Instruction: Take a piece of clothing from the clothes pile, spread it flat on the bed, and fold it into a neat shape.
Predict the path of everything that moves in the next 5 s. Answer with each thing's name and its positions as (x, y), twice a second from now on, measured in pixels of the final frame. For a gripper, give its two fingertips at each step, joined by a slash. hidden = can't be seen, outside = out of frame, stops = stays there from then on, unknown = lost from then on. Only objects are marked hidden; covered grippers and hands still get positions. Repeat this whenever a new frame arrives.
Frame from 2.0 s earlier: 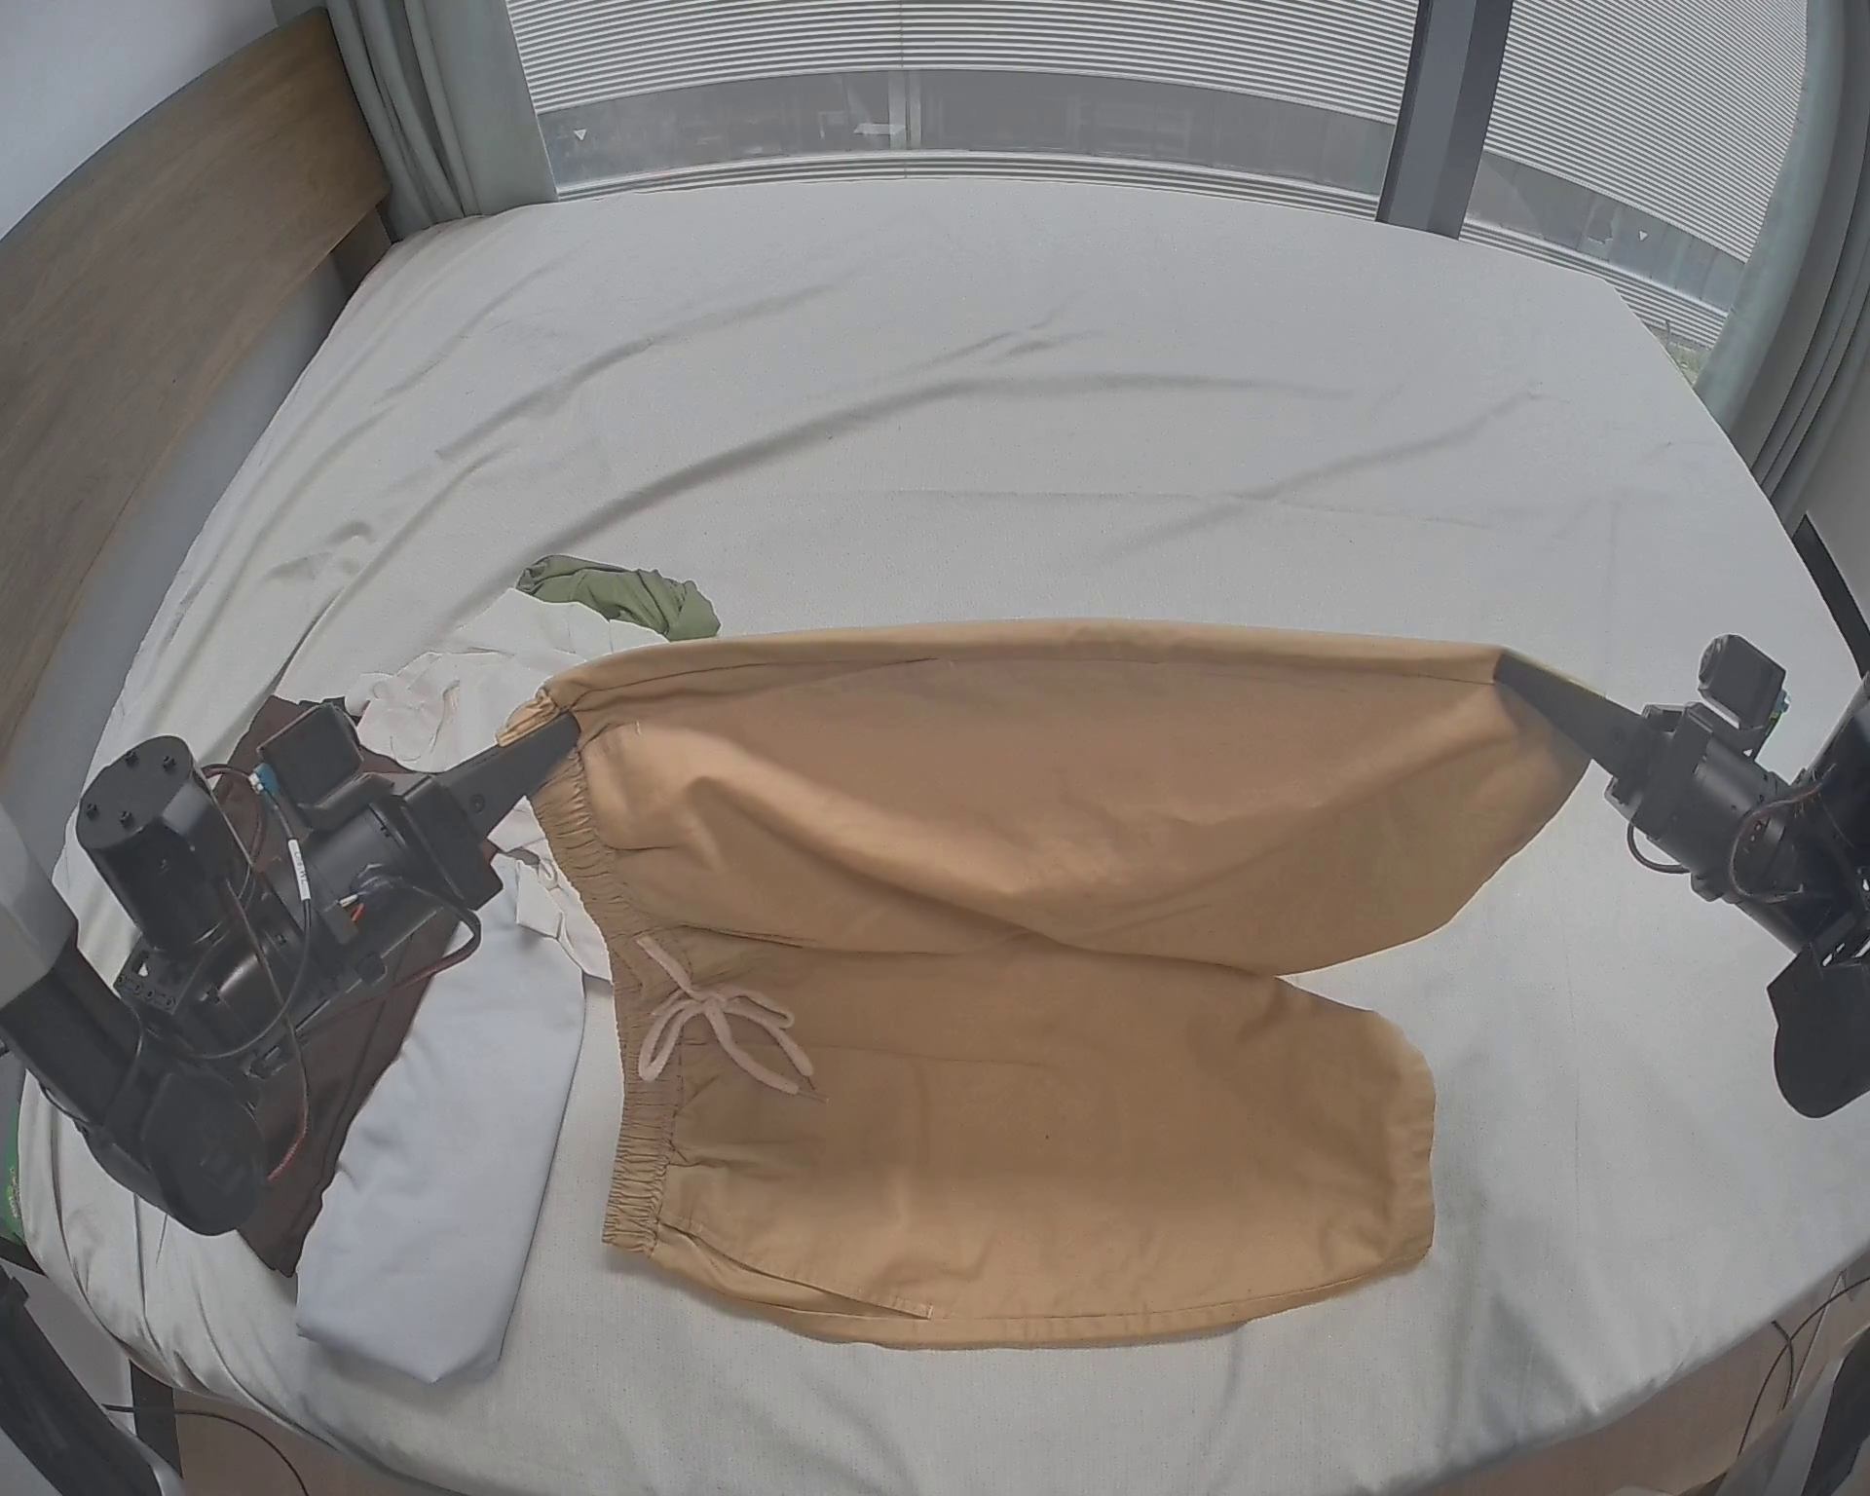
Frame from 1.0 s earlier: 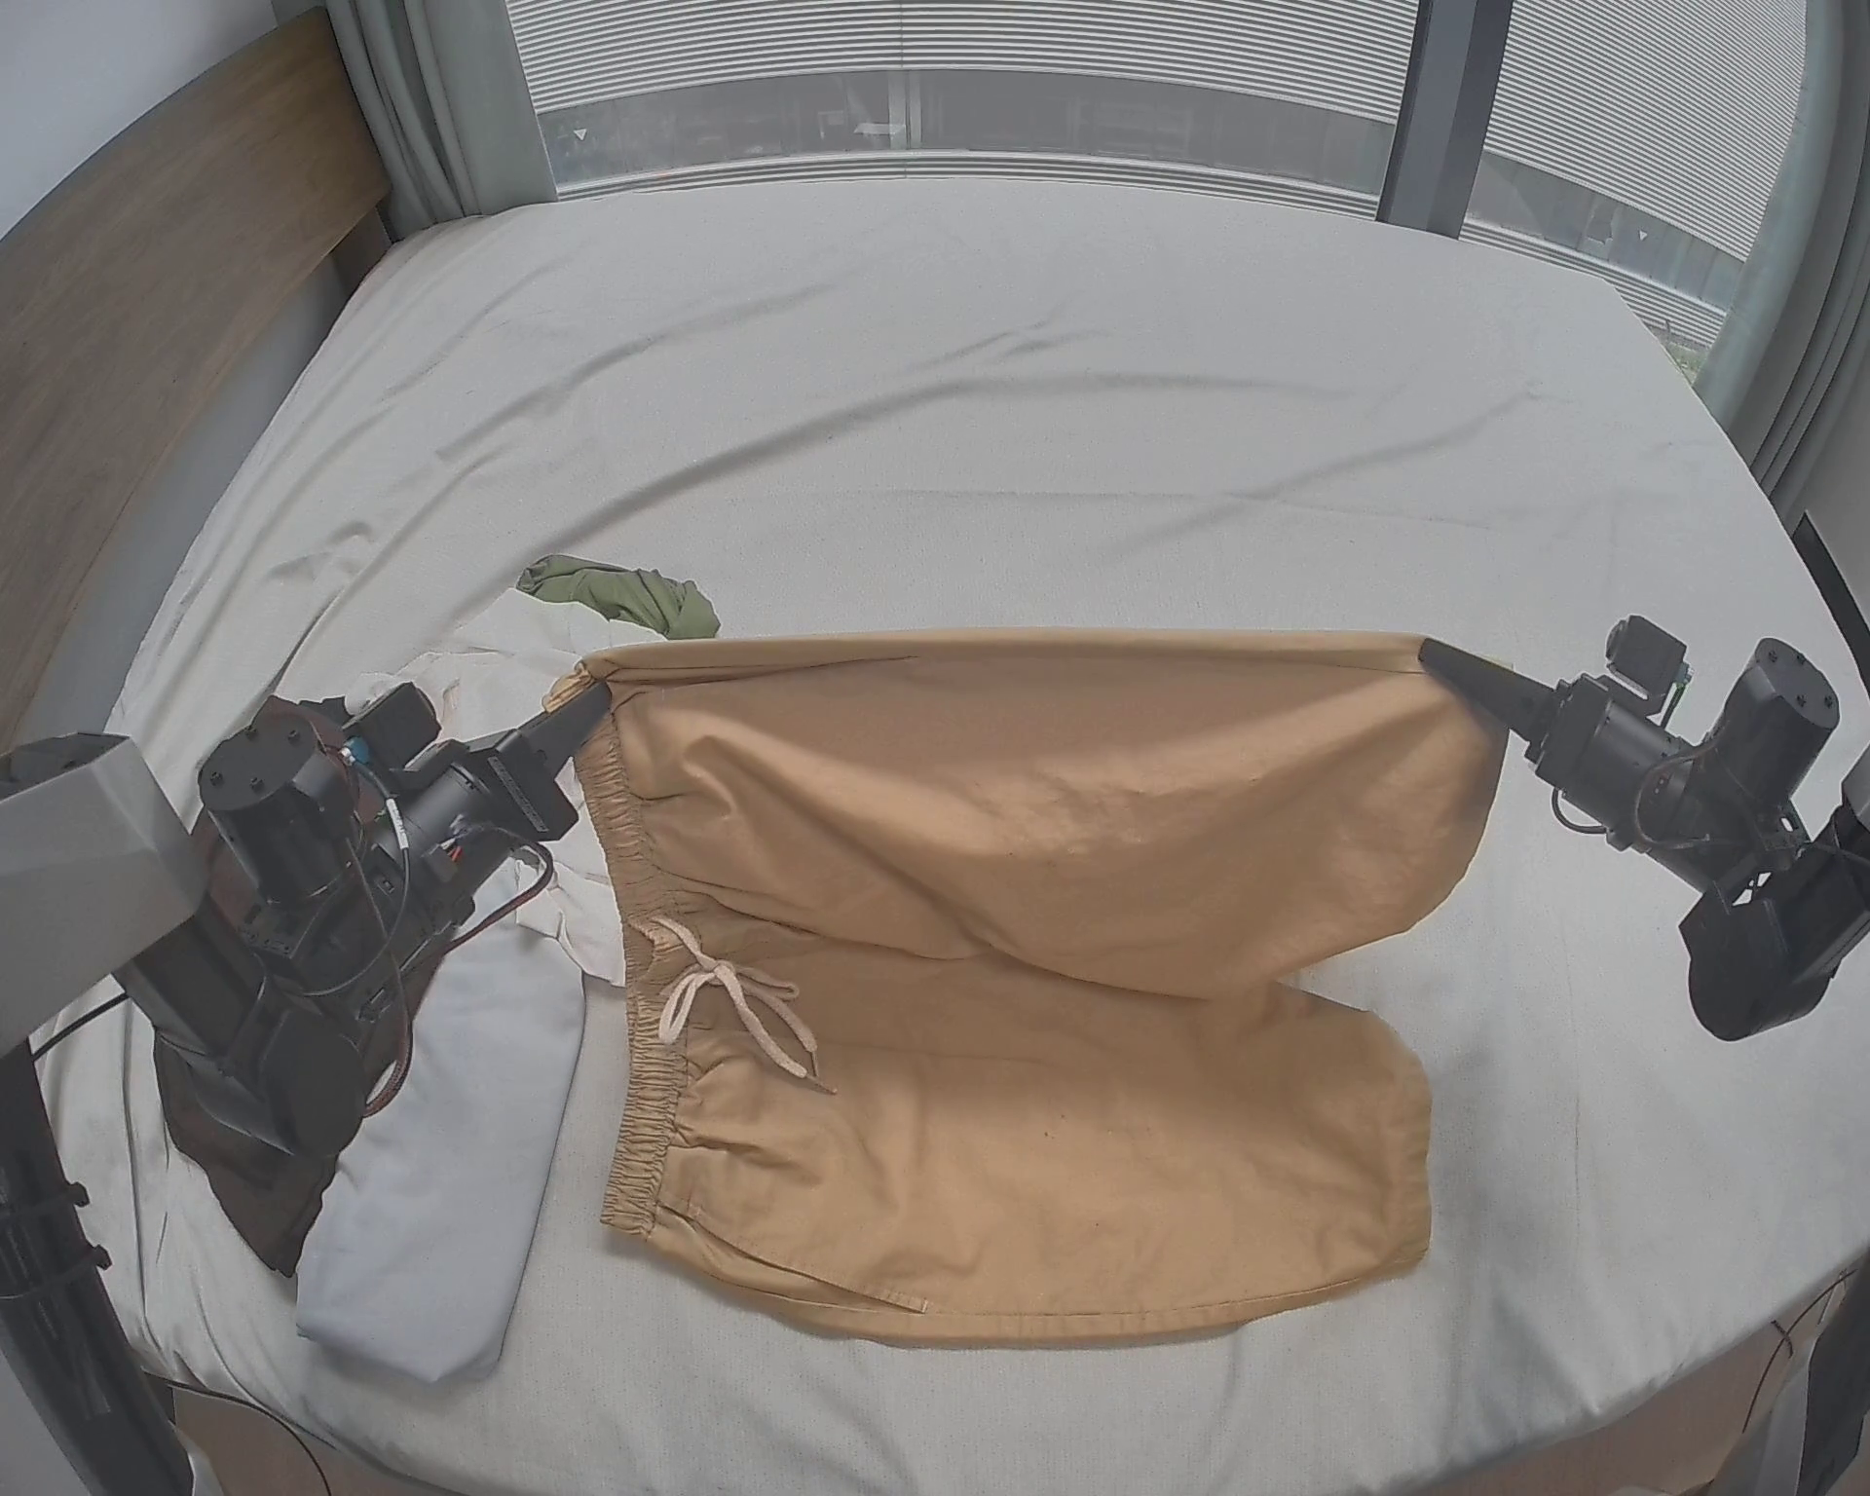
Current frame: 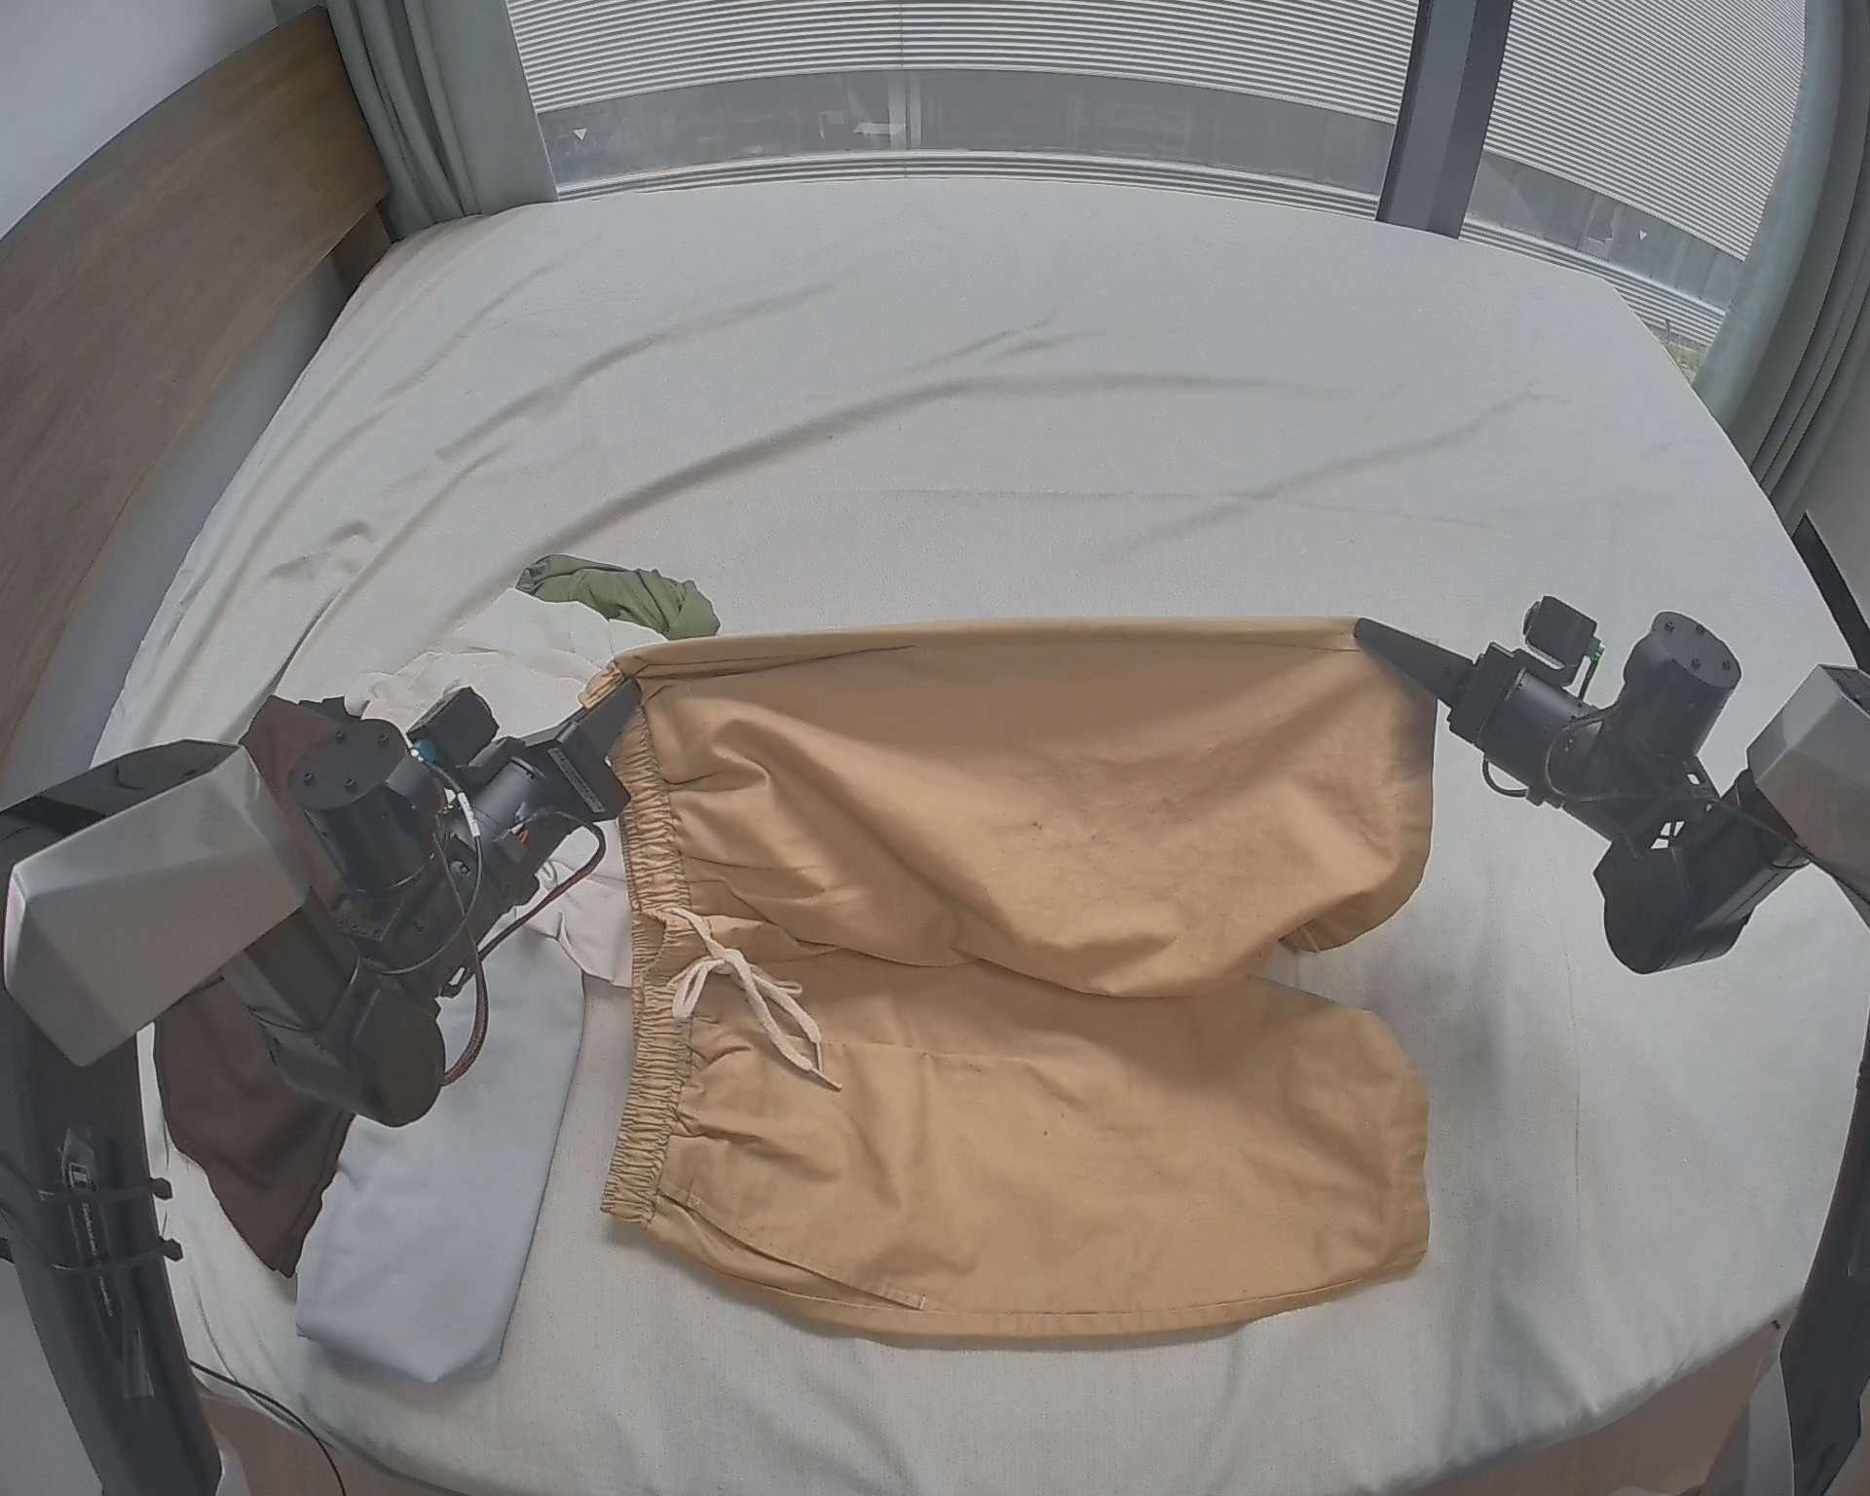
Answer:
robot's left gripper: (622, 689)/(627, 687) (630, 685)/(635, 684) (590, 695)/(683, 666) (574, 723)/(670, 693) (575, 807)/(670, 796) (607, 862)/(714, 881) (612, 869)/(719, 888) (617, 875)/(724, 895) (623, 901)/(730, 920) (623, 917)/(730, 935) (621, 918)/(727, 935)
robot's right gripper: (1367, 619)/(1369, 620) (1364, 611)/(1366, 612) (1351, 587)/(1379, 611) (1370, 689)/(1404, 723) (1345, 827)/(1388, 849) (1300, 860)/(1348, 878) (1303, 870)/(1319, 875) (1332, 880)/(1334, 881) (1377, 905)/(1380, 905) (1400, 906)/(1402, 907) (1397, 908)/(1415, 913)

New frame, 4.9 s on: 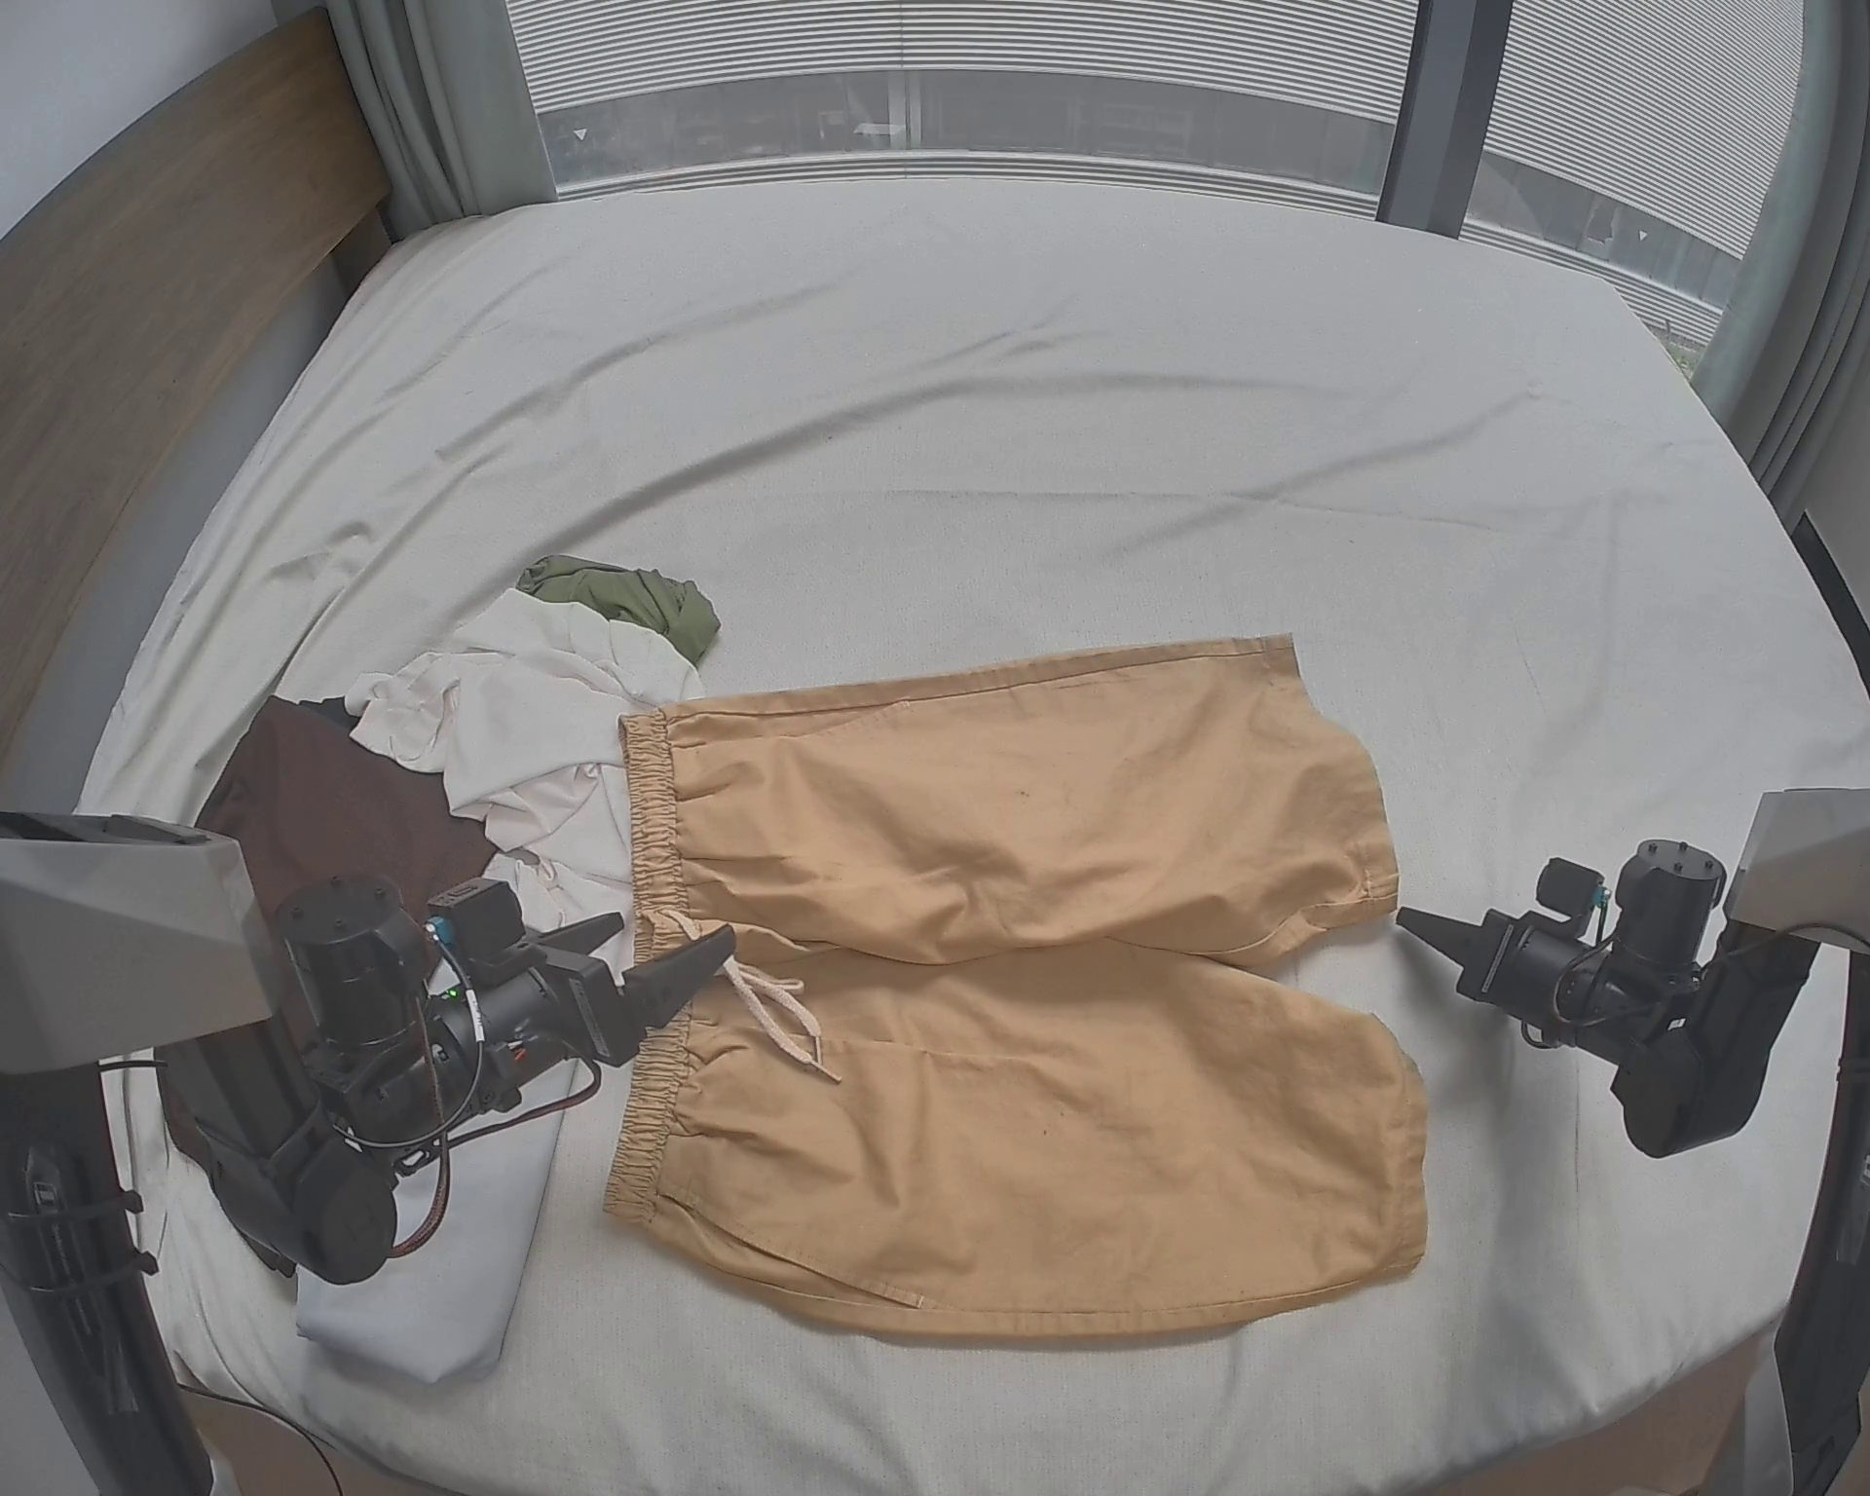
robot's left gripper: (621, 918)/(727, 935) (624, 932)/(731, 951) (626, 1001)/(731, 1030) (625, 1011)/(730, 1050) stops
robot's right gripper: (1404, 908)/(1408, 909) (1353, 948)/(1415, 945) (1322, 1035)/(1388, 1032) (1311, 1034)/(1365, 1037) (1322, 1022)/(1365, 1024) (1338, 978)/(1377, 977) (1354, 980)/(1398, 992) (1357, 990)/(1404, 1017) (1332, 984)/(1367, 1023) (1363, 969)/(1366, 973) (1378, 960)/(1381, 962)

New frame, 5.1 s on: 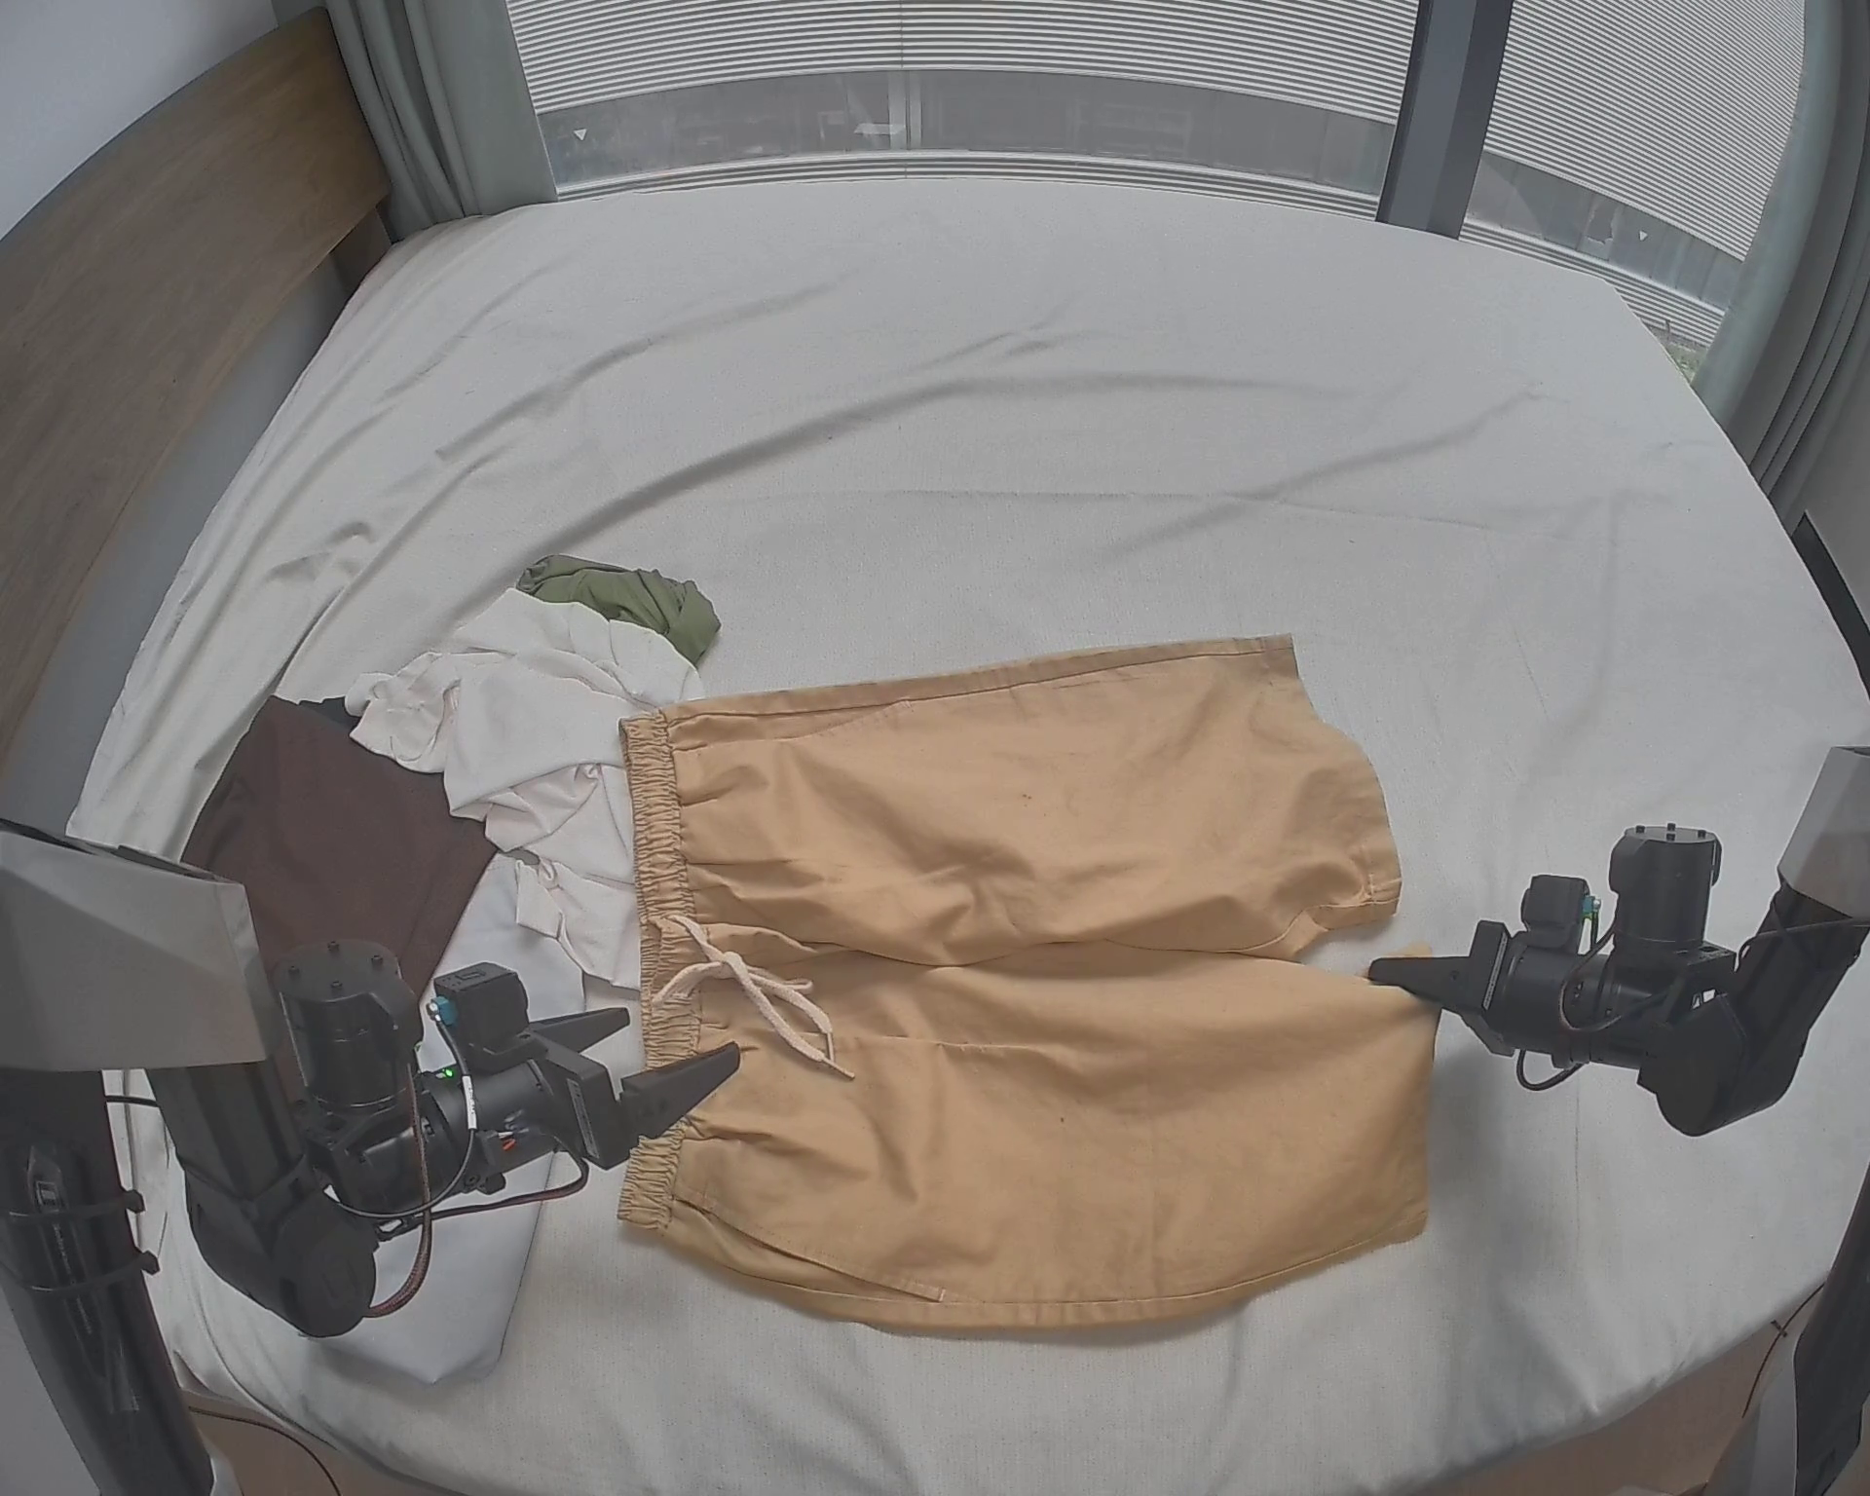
robot's left gripper: (627, 1015)/(732, 1053) (623, 1065)/(726, 1102) (621, 1120)/(723, 1154) (633, 1167)/(734, 1201) (633, 1174)/(735, 1209) (612, 1194)/(715, 1229) (645, 1199)/(678, 1211) (649, 1199)/(655, 1201) stops
robot's right gripper: (1379, 960)/(1382, 963) (1378, 872)/(1432, 916) (1339, 878)/(1393, 907) (1334, 883)/(1388, 910) (1335, 885)/(1389, 911) (1334, 891)/(1390, 915) (1332, 894)/(1388, 917) (1327, 974)/(1394, 972) (1384, 1055)/(1456, 1034) (1385, 1147)/(1459, 1122) (1369, 1221)/(1444, 1191)

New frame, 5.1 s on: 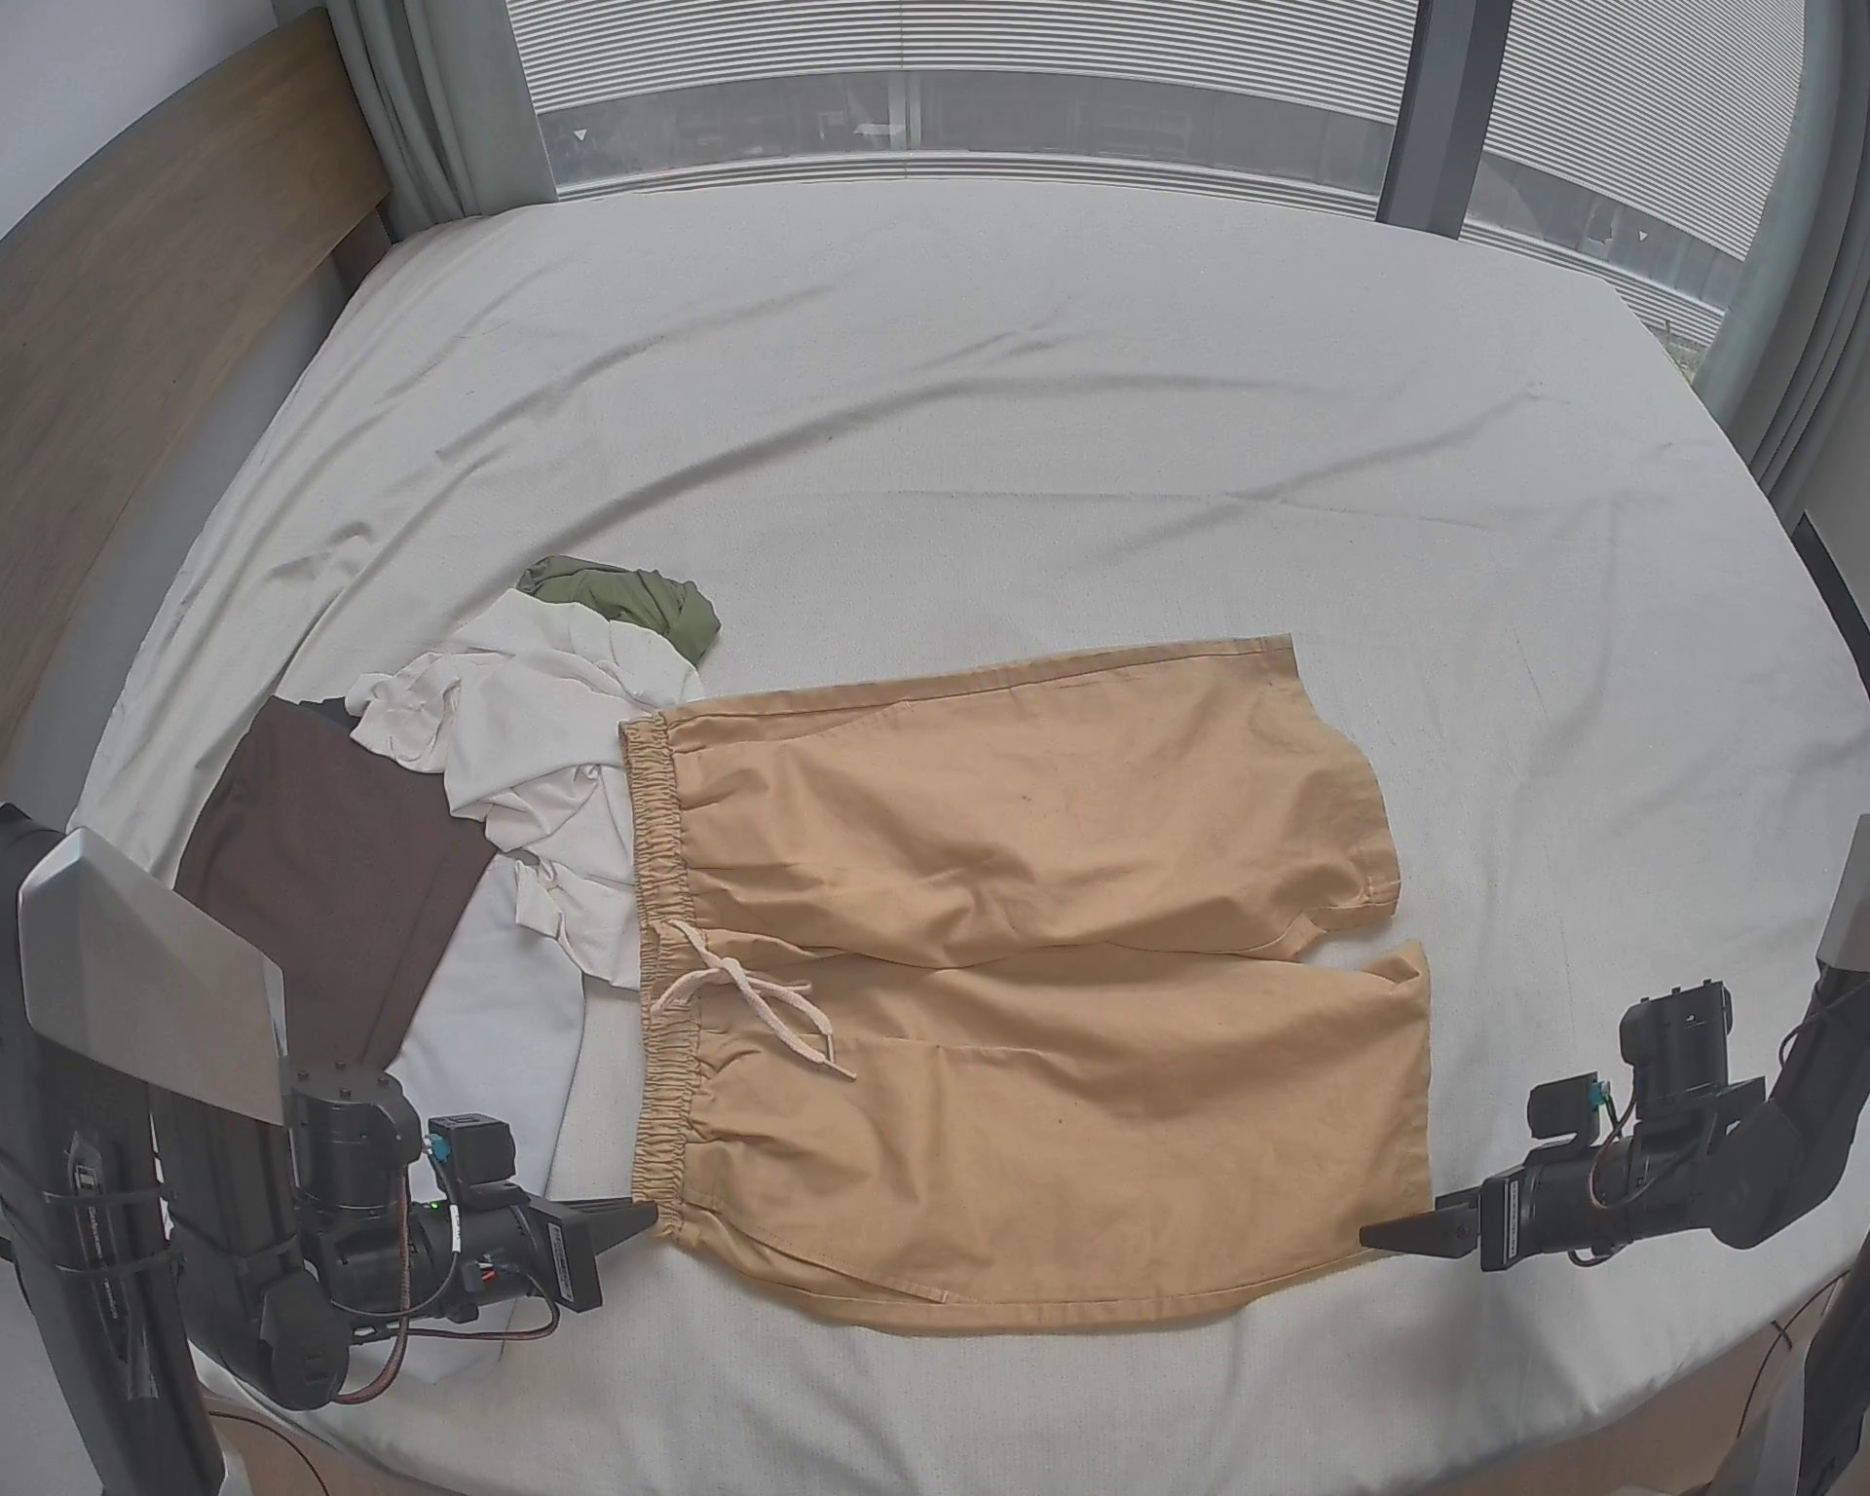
tan drawstring shorts: (1026, 988) (1026, 988) (1026, 988) (1026, 994) (1025, 1002) (1023, 1013) (1026, 1010) (1028, 1006) (1026, 962) (1026, 920) (1031, 896)
robot's left gripper: (646, 1210)/(653, 1212) (646, 1208)/(652, 1210) (646, 1204)/(653, 1206) (629, 1231)/(635, 1233) (620, 1252)/(626, 1255) (604, 1281)/(610, 1285) (603, 1267)/(610, 1270) (633, 1204)/(638, 1207) (638, 1092)/(643, 1094) (620, 1022)/(626, 1023) (625, 978)/(630, 978)
robot's right gripper: (1364, 1233)/(1439, 1202) (1349, 1251)/(1424, 1218) (1381, 1236)/(1385, 1235) (1386, 1249)/(1390, 1247) (1393, 1267)/(1397, 1264) (1393, 1284)/(1397, 1281) (1394, 1306)/(1398, 1303) (1400, 1204)/(1403, 1201) (1415, 1062)/(1418, 1060) (1424, 955)/(1426, 954) (1429, 851)/(1431, 850)

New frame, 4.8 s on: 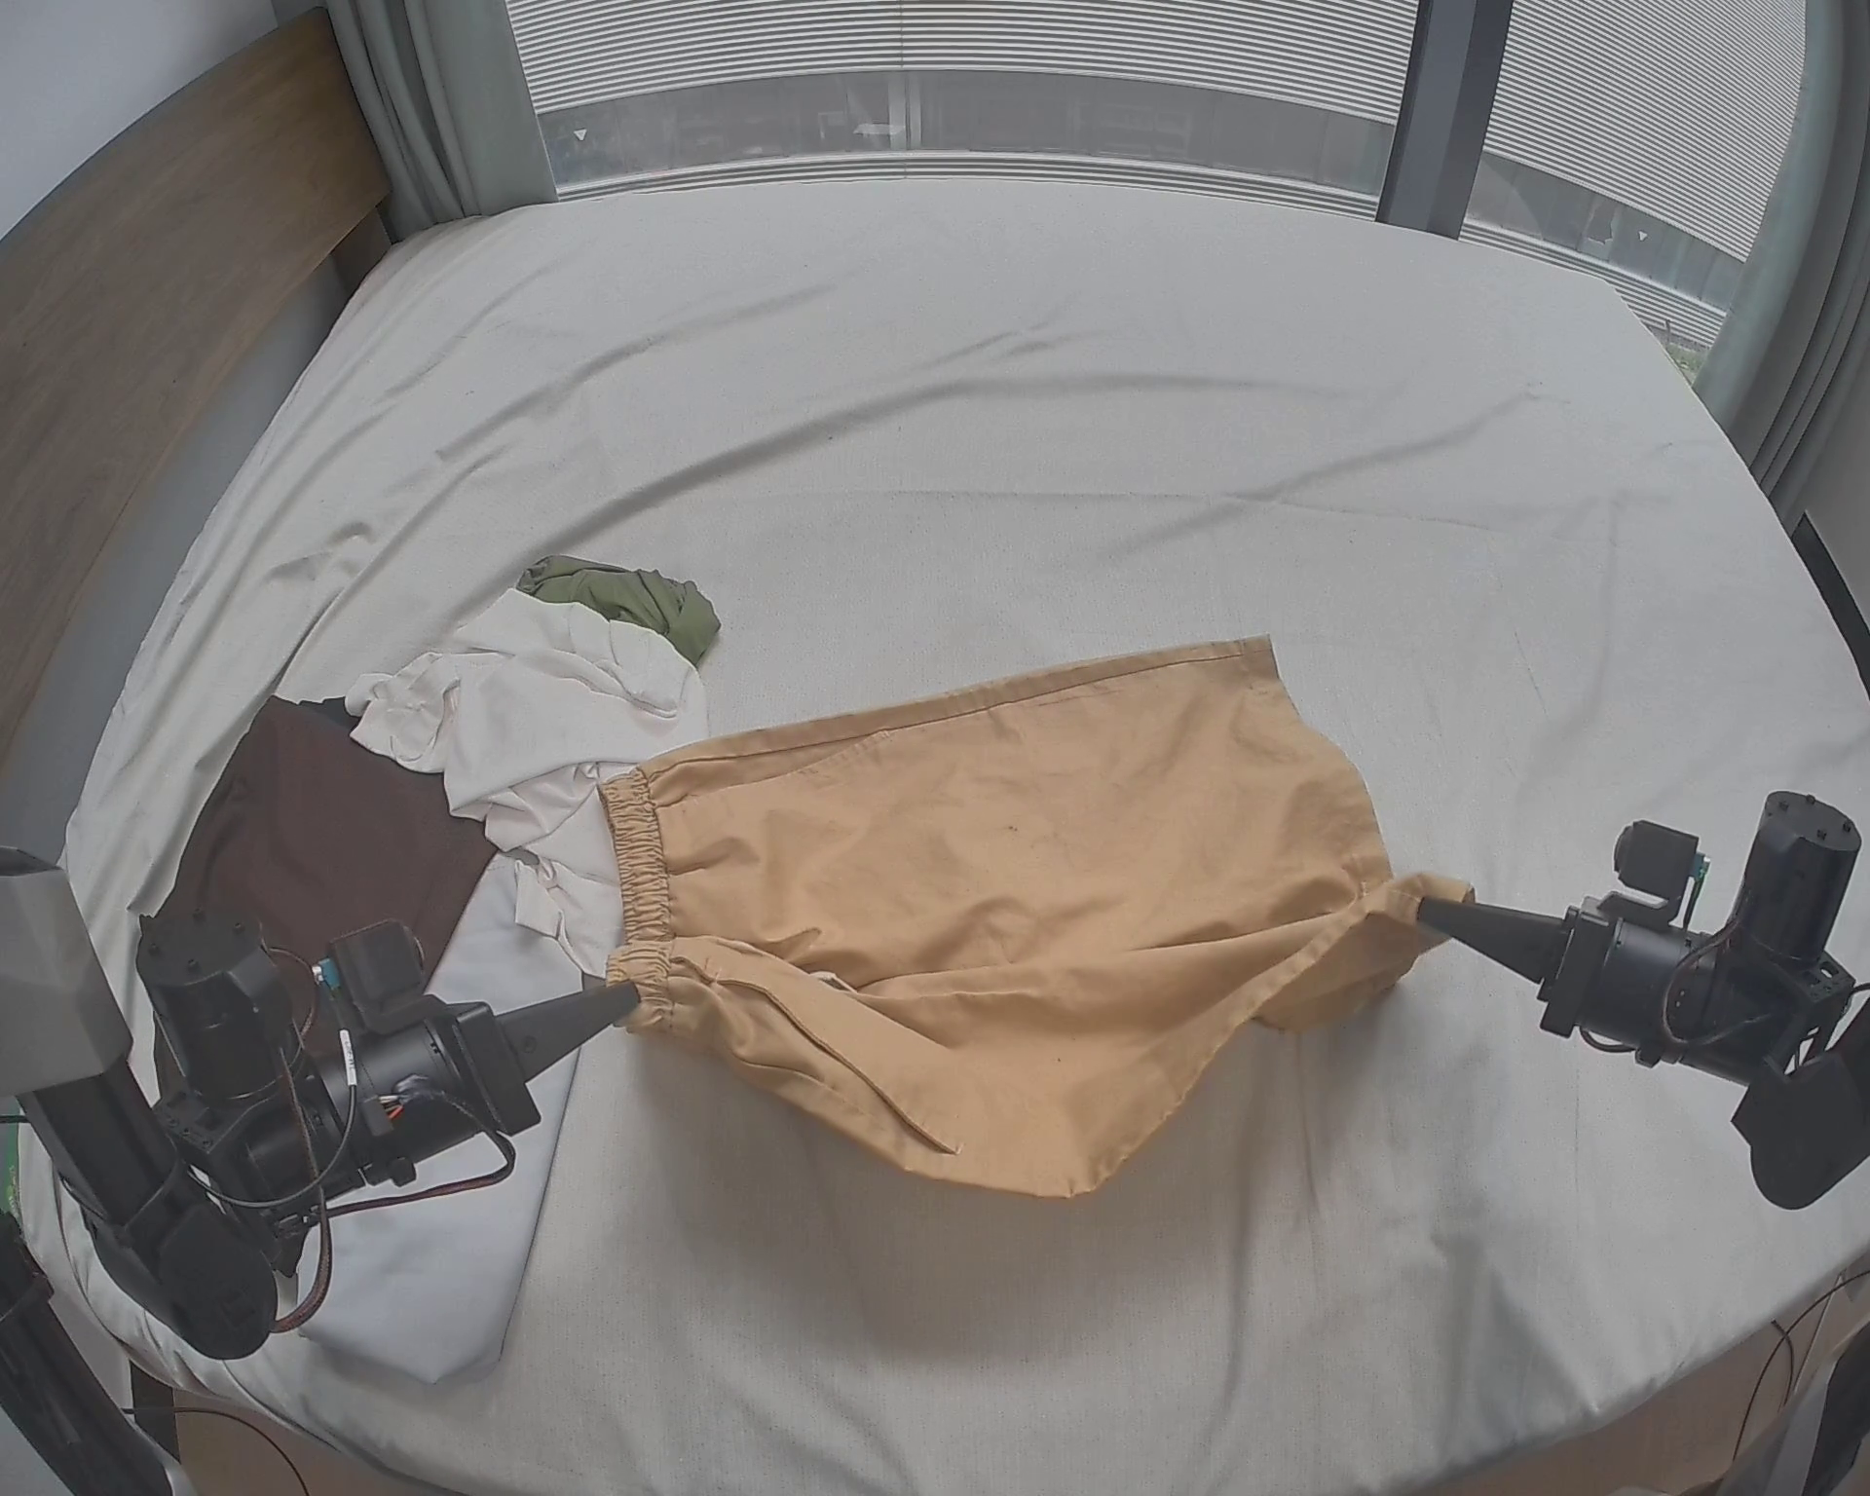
tan drawstring shorts: (1028, 903) (1034, 885) (1046, 862) (1058, 850) (1069, 836) (1062, 819) (1053, 816) (1045, 818) (1017, 839) stops
robot's left gripper: (626, 989)/(631, 988) (618, 947)/(623, 946) (598, 908)/(603, 907) (593, 882)/(598, 880) (583, 866)/(587, 864) (569, 827)/(574, 824) (580, 816)/(585, 813) (585, 807)/(590, 804) (547, 798)/(609, 758) (542, 789)/(624, 738) (561, 859)/(656, 850)
robot's right gripper: (1429, 886)/(1432, 885) (1408, 850)/(1410, 850) (1415, 776)/(1416, 777) (1407, 690)/(1409, 692) (1367, 613)/(1369, 615) (1337, 591)/(1339, 593) (1342, 601)/(1344, 603) (1339, 612)/(1341, 615) (1315, 571)/(1348, 598) (1297, 660)/(1342, 699) (1239, 834)/(1285, 859)

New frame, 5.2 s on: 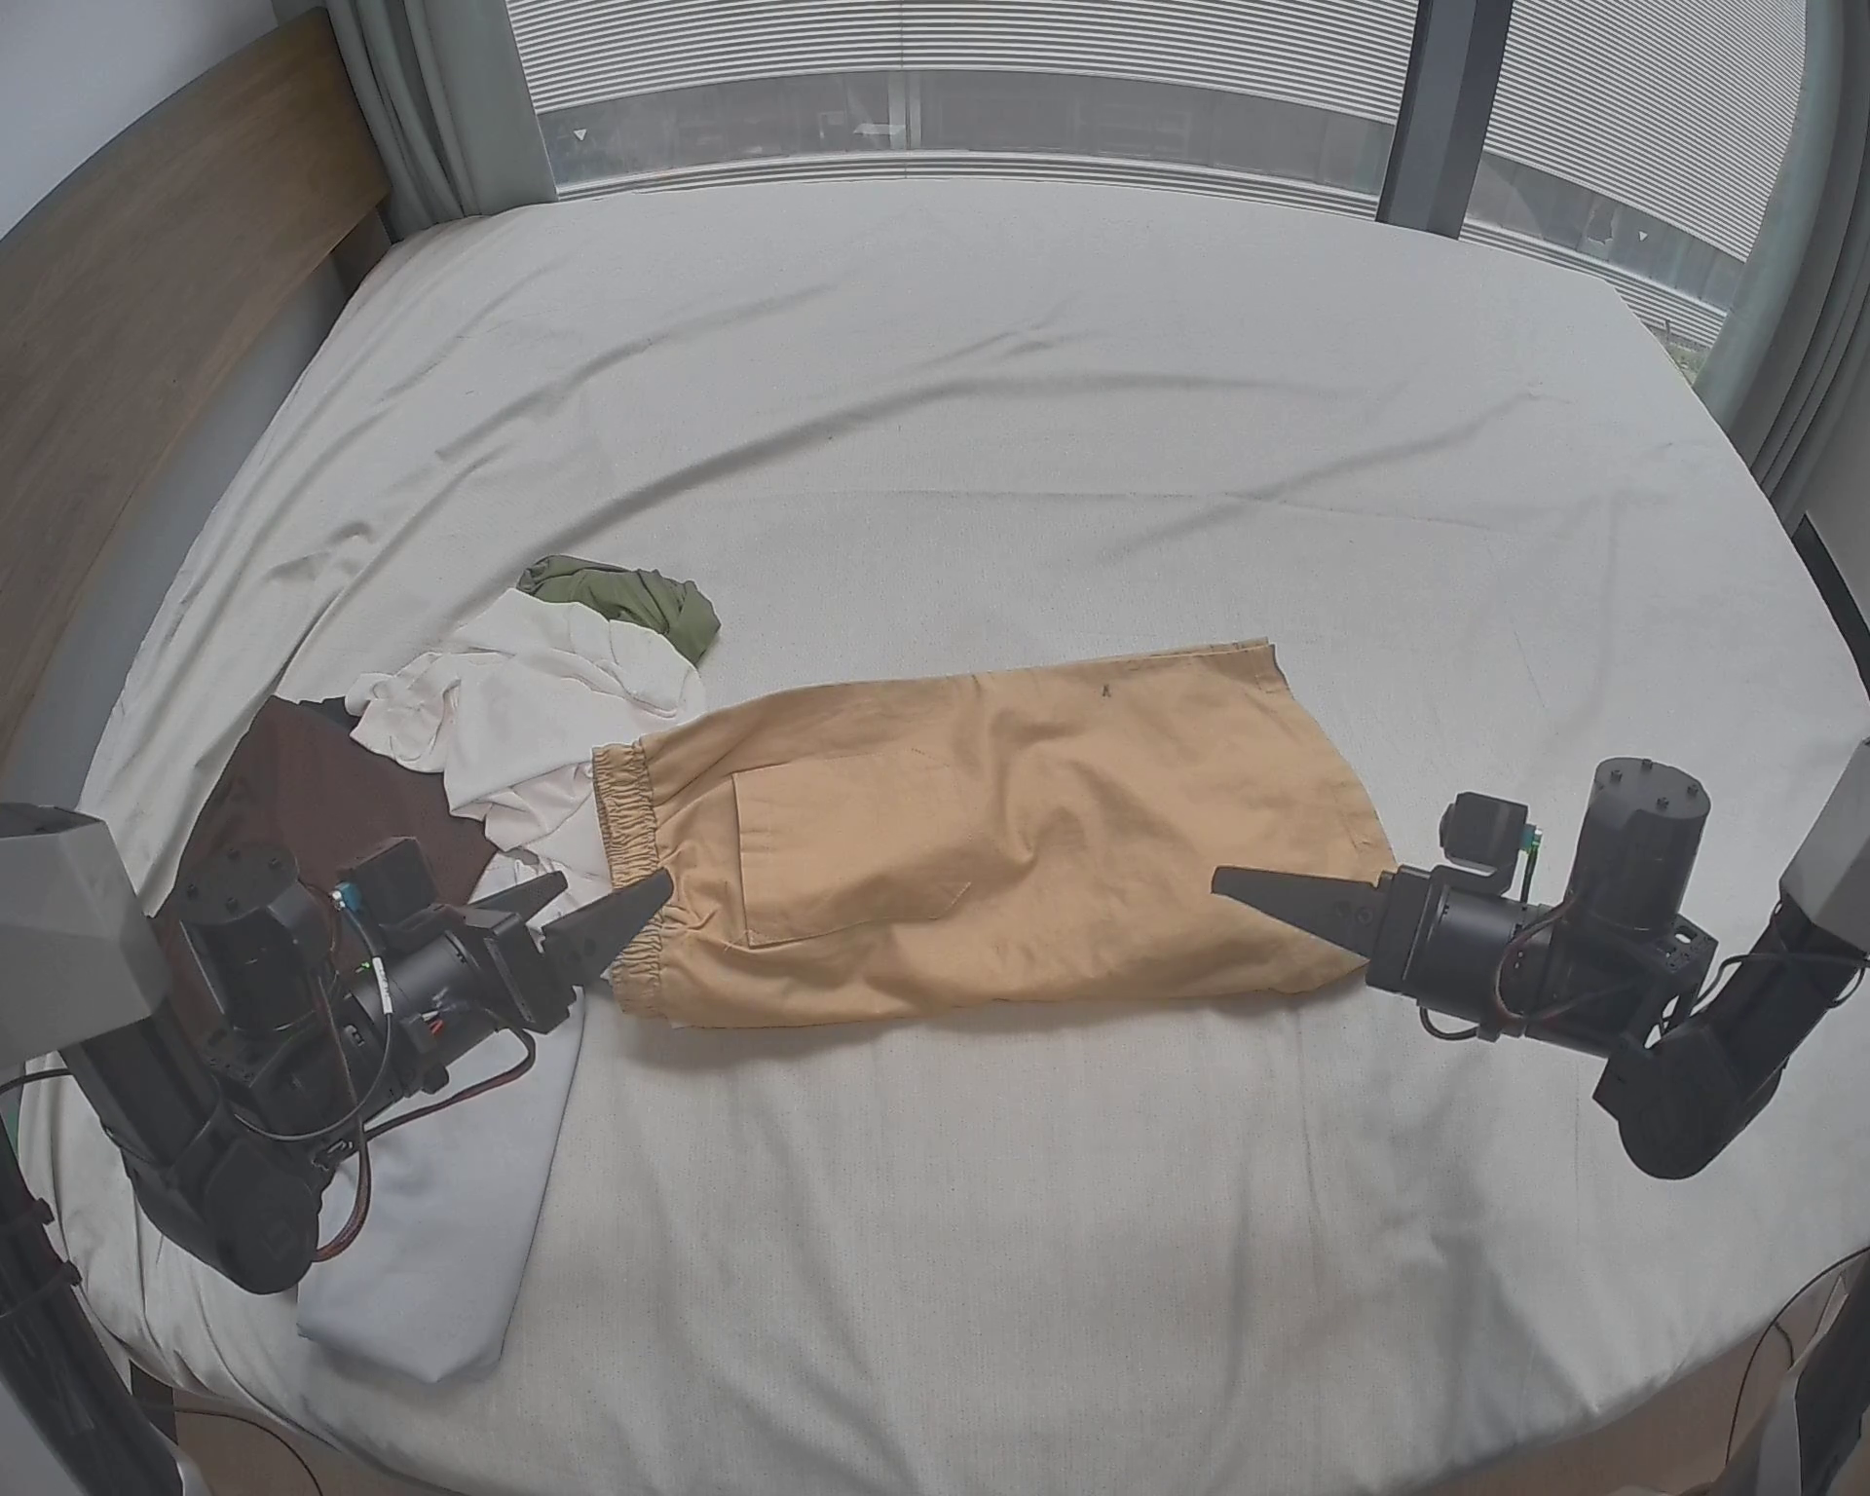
tan drawstring shorts: (1011, 844) (1011, 844) (1011, 844) (1011, 844) (1012, 848) (1014, 857) (1016, 865) (1036, 909) (1070, 972) (1103, 1033) (1110, 1052)
robot's left gripper: (562, 882)/(665, 888) (570, 923)/(676, 940) (570, 929)/(675, 945) (569, 930)/(675, 945) (569, 925)/(674, 939) (564, 918)/(669, 931) (548, 898)/(652, 909) stops
robot's right gripper: (1217, 878)/(1266, 900) (1179, 960)/(1235, 980) (1135, 983)/(1204, 1005) (1132, 917)/(1201, 948) (1119, 888)/(1180, 924) (1111, 921)/(1159, 947) (1134, 978)/(1139, 979) (1165, 1040)/(1170, 1040) (1215, 1122)/(1221, 1121) (1250, 1199)/(1257, 1197) (1248, 1214)/(1257, 1211)

